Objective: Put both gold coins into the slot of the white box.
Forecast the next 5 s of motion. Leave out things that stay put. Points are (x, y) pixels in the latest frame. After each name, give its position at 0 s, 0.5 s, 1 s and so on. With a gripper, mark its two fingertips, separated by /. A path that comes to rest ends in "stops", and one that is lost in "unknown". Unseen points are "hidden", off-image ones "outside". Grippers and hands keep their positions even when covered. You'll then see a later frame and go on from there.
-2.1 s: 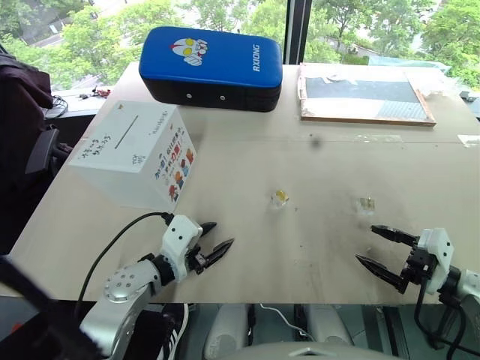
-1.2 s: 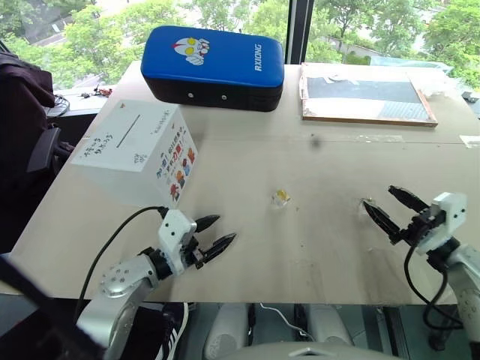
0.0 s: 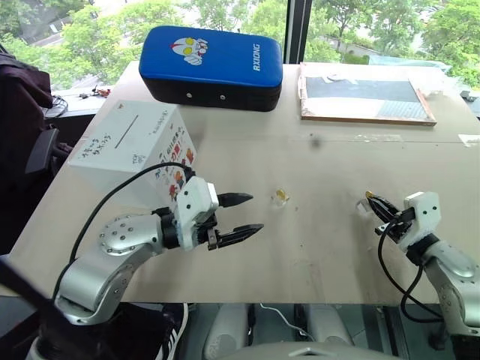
gold coin: (370, 196) (316, 169) (298, 168) (295, 171) (279, 155) (203, 87) (143, 88) hidden hidden hidden hidden
left gripper: (253, 196)/(264, 225) (281, 147)/(293, 151) (294, 157)/(299, 159) (292, 158)/(297, 159) (276, 143)/(280, 144) (200, 76)/(205, 75) (138, 86)/(143, 86) (117, 113)/(127, 114) (127, 122)/(156, 132) (209, 171)/(227, 198) (204, 212)/(217, 238)
right gripper: (371, 195)/(367, 196) (321, 169)/(316, 173) (302, 168)/(297, 171) (298, 171)/(293, 174) (303, 169)/(295, 174) (323, 148)/(309, 166) (314, 115)/(303, 144) (311, 119)/(301, 147) (309, 128)/(297, 154) (295, 179)/(279, 198) (282, 186)/(272, 198)

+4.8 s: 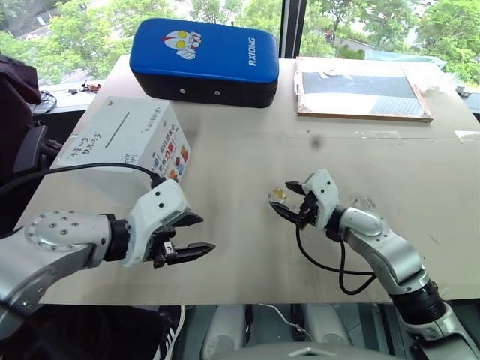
gold coin: (281, 195) (278, 192) (270, 162) (264, 145) (258, 151) (245, 135) (189, 78) (136, 93) (116, 125) hidden hidden
left gripper: (203, 220)/(216, 246) (206, 200)/(220, 226) (217, 154)/(225, 161) (235, 129)/(240, 126) (255, 132)/(259, 131) (242, 116)/(245, 114) (185, 57)/(190, 56) (136, 78)/(141, 79) (117, 111)/(122, 111) (108, 117)/(127, 119) (185, 137)/(214, 150)
right gripper: (285, 184)/(269, 202) (278, 188)/(275, 192) (273, 159)/(268, 162) (269, 142)/(263, 145) (263, 147)/(257, 150) (264, 143)/(257, 148) (278, 128)/(267, 147) (275, 115)/(265, 149) (277, 119)/(267, 153) (277, 122)/(268, 156) (309, 161)/(299, 186)

